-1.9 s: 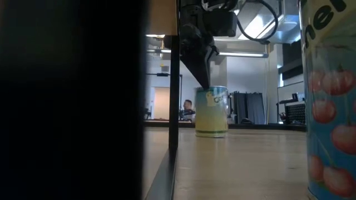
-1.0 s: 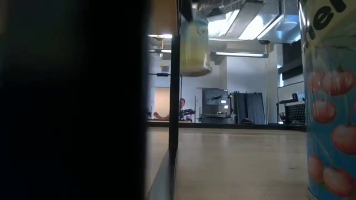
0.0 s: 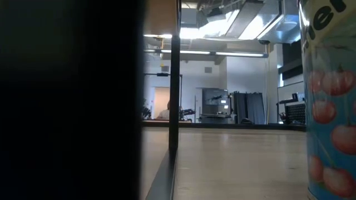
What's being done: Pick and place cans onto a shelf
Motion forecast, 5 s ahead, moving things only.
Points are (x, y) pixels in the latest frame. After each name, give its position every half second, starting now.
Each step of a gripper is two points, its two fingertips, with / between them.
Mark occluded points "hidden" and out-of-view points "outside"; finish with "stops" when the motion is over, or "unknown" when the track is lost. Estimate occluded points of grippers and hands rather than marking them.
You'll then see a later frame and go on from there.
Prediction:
robot's right gripper: outside outside outside outside outside outside outside outside outside outside outside/(304, 4)

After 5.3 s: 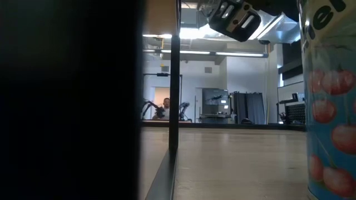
blue cherries can: (335, 98) (335, 98) (334, 98) (339, 97) (335, 93) (302, 95) (244, 109) (172, 102) (180, 105) (178, 107) (177, 110)
robot's right gripper: outside/(303, 3) outside (326, 2)/(308, 18) (307, 17)/(295, 28) (318, 15)/(317, 16) (269, 60)/(269, 60) (232, 81)/(232, 81) (177, 75)/(177, 75) (178, 77)/(178, 77) (180, 80)/(180, 80) (182, 60)/(181, 60)

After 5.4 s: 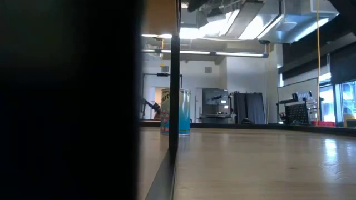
blue cherries can: (175, 112) (175, 112) (175, 112) (175, 112) (175, 112) (176, 112) (181, 112) (184, 105) (184, 71) hidden hidden
robot's left gripper: outside (127, 25)/(126, 25) (143, 44)/(142, 43) (161, 63)/(158, 64) (168, 78)/(165, 78) (171, 79)/(168, 80) (175, 85)/(172, 87) (174, 93)/(173, 93) (176, 63)/(176, 63) outside outside
robot's right gripper: (190, 13)/(188, 14) outside outside outside stops

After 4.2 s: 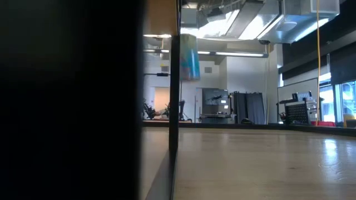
robot's left gripper: (178, 37)/(178, 37) outside outside outside outside outside outside outside outside outside outside

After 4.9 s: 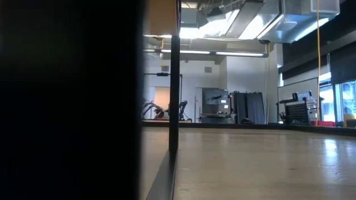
robot's left gripper: outside outside outside outside outside outside outside outside outside outside (66, 25)/(66, 25)
robot's right gripper: outside outside outside outside outside (293, 11)/(292, 11) (292, 23)/(292, 23) (292, 28)/(292, 29) (292, 28)/(292, 29) (294, 28)/(294, 28) (290, 42)/(290, 43)

